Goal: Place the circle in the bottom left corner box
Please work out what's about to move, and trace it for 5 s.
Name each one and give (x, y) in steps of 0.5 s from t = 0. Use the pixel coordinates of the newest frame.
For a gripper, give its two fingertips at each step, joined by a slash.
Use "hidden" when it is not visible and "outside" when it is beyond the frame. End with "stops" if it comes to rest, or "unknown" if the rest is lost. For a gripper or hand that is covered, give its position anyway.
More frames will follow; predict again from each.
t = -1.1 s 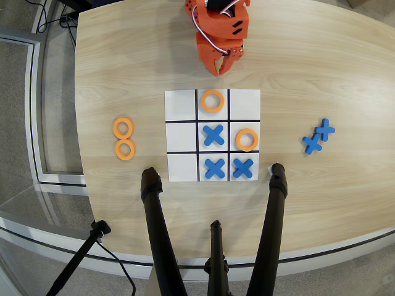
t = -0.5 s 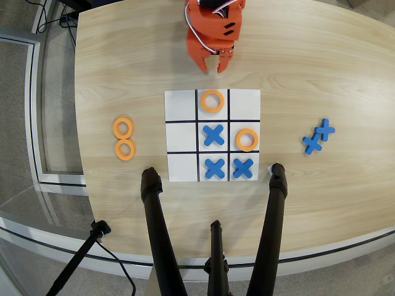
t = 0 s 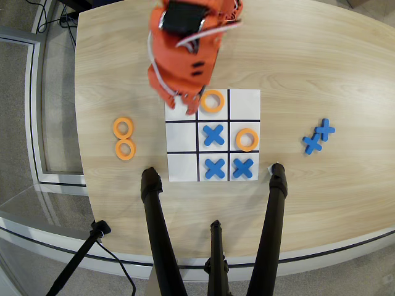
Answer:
gripper: (177, 108)/(186, 111) (148, 131)/(156, 136) (135, 126)/(142, 132) (122, 133)/(131, 139) (123, 132)/(131, 138) (128, 127)/(136, 133) (129, 126)/(138, 132) (141, 100)/(150, 106) (143, 99)/(146, 101) (150, 92)/(151, 93) (213, 79)/(215, 79)

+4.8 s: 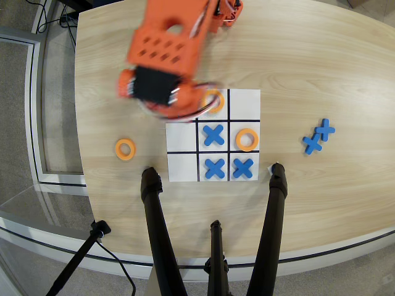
orange ring: hidden hidden (244, 94) (245, 101) (245, 107) stops
gripper: (177, 93)/(179, 94) (248, 76)/(251, 76) (253, 92)/(255, 92) (255, 103)/(257, 103) (252, 106)/(256, 106) (256, 107)/(265, 107) (238, 76)/(246, 75) (219, 74)/(220, 74) (163, 47)/(163, 47) (154, 16)/(154, 16) (154, 16)/(154, 16)

